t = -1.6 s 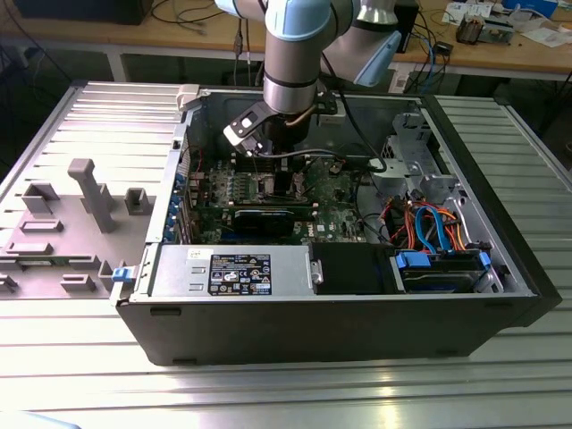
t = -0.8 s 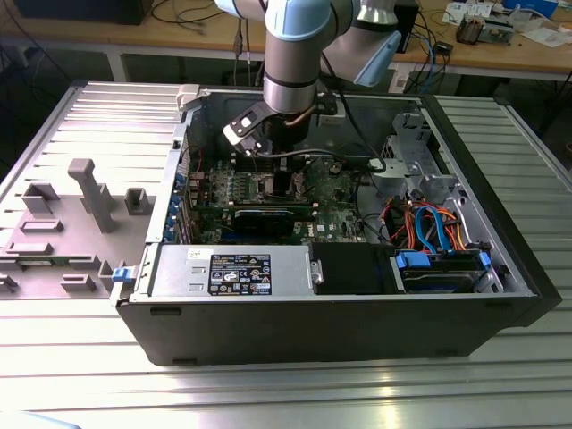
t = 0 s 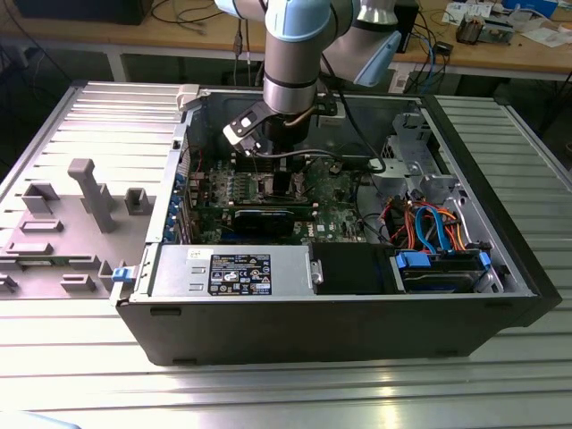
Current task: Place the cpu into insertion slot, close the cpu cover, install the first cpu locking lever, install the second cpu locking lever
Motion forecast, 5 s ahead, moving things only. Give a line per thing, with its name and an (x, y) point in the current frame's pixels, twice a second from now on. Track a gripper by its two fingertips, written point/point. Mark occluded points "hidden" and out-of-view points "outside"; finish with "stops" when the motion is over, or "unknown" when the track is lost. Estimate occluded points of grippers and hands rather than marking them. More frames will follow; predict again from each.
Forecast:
gripper: (279, 196)/(280, 177) (279, 196)/(280, 177) (279, 195)/(280, 179) (279, 195)/(279, 179) (279, 196)/(279, 177) (280, 192)/(280, 172) (280, 189)/(280, 173) (280, 185)/(280, 178) (280, 181)/(280, 180) stops

